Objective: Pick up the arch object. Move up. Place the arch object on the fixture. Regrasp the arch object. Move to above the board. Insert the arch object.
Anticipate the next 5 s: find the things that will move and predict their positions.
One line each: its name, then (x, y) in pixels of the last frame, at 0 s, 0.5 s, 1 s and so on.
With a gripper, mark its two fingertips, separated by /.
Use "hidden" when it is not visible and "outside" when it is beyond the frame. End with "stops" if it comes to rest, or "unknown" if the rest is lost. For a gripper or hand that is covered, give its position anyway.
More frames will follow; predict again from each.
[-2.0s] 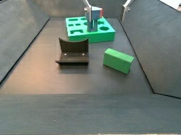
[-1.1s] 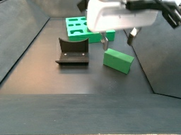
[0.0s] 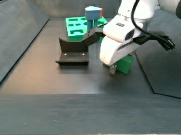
green arch block: (118, 61) (120, 61) (120, 59) (120, 57) (123, 47) (126, 32) (130, 17) (115, 13) (101, 12) (86, 12) (77, 12)
gripper: (113, 72)/(126, 63) (117, 69)/(123, 65) (116, 70)/(122, 66) (116, 68)/(122, 64) (119, 58)/(125, 54) (121, 45)/(128, 41) (126, 27)/(133, 25) (107, 20)/(117, 19) (92, 17)/(102, 18) (80, 17)/(90, 18) (70, 18)/(82, 19)

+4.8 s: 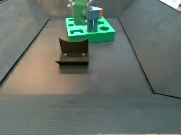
green arch block: (81, 11) (71, 13) (73, 21) (73, 39) (72, 46) stops
gripper: (73, 17)/(85, 18) (66, 18)/(77, 18) (67, 24)/(78, 23) (69, 42)/(78, 42) (68, 53)/(77, 52) (62, 52)/(82, 52) (59, 40)/(81, 40) (57, 26)/(81, 26) (59, 6)/(82, 4) stops

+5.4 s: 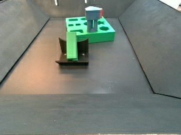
green arch block: (72, 46) (72, 46) (72, 46) (72, 46) (72, 46) (72, 46) (74, 46) (75, 41) (71, 28) (67, 12) hidden
gripper: (59, 6)/(84, 4) (59, 4)/(84, 3) (59, 4)/(84, 2) (61, 14)/(86, 12) (64, 32)/(86, 30) (65, 43)/(85, 41) (64, 46)/(85, 44) (68, 42)/(78, 41) (63, 28)/(74, 26) (56, 10)/(69, 8) outside

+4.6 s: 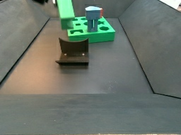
gripper: (55, 5)/(67, 3) outside outside outside outside outside outside outside outside outside outside

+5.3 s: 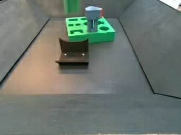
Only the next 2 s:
green arch block: (72, 1) (69, 14) (73, 20) (76, 20) (78, 20)
gripper: outside (70, 9)/(69, 12) (73, 15)/(72, 18) (78, 15)/(77, 17) (76, 16)/(76, 19)

